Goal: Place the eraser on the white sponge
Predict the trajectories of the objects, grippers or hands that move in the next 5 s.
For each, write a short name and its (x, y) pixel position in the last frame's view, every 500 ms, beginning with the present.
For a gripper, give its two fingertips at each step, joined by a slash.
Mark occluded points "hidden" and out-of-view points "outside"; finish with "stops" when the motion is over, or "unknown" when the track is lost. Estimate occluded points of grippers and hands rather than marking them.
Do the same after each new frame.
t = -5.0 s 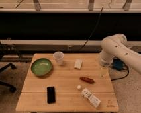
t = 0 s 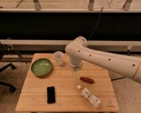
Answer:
robot's right gripper: (76, 81)/(70, 66) (73, 81)/(67, 67) (70, 82)/(63, 69) (67, 84)/(59, 71) (65, 85)/(56, 72) (61, 87)/(52, 74) (58, 88)/(49, 77) (56, 89)/(47, 78) (55, 91)/(46, 80) (56, 93)/(46, 83) (56, 94)/(46, 84)

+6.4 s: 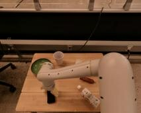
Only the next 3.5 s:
black rectangular eraser: (51, 95) (54, 92) (56, 89) (59, 86) (62, 83) (65, 80) (67, 77) (70, 74)
robot's right gripper: (56, 97)/(42, 91) (57, 98)/(43, 92) (54, 98)/(46, 94) (50, 97)/(49, 96) (53, 91)/(52, 91) (59, 86)/(58, 85) (66, 81)/(65, 80) (70, 76)/(70, 75)

